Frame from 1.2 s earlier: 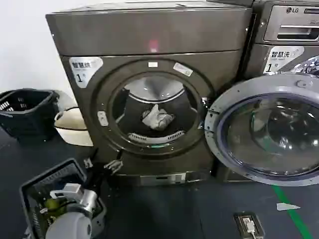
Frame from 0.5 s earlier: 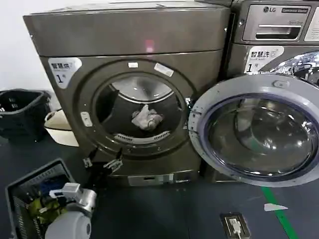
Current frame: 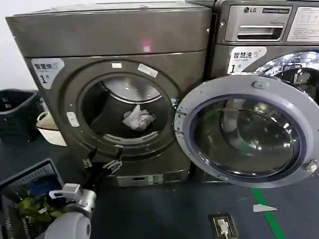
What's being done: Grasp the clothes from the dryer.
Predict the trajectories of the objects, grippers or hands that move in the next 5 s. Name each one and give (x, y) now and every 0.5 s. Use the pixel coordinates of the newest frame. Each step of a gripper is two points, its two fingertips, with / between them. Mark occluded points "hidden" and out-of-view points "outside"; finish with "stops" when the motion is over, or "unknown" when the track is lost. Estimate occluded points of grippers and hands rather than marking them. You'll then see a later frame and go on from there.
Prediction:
light gray cloth: (139, 119) (134, 119) (133, 121) (132, 125) (131, 131) (130, 138) (128, 145) (126, 152) stops
robot's left gripper: (99, 145)/(118, 145) (99, 145)/(118, 145) (98, 144)/(118, 144) (99, 144)/(118, 144) (98, 144)/(118, 145) (98, 145)/(117, 145) (98, 144)/(117, 145) (98, 144)/(117, 144) (100, 138)/(119, 137) (105, 117)/(121, 117) (120, 108)/(134, 111)

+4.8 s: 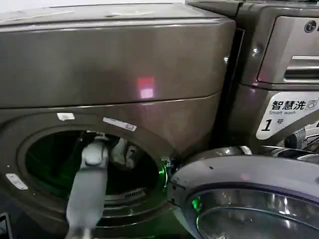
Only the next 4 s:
light gray cloth: (126, 154) (126, 154) (126, 154) (126, 155) (126, 156) (125, 154) (122, 149) (118, 147) (119, 149)
robot's left gripper: (112, 110)/(127, 111) (131, 111)/(142, 119) (134, 124)/(138, 136) (126, 133)/(127, 146) (129, 140)/(129, 140) (132, 135)/(132, 135) (137, 119)/(137, 119) (123, 107)/(123, 107) (118, 106)/(118, 106)

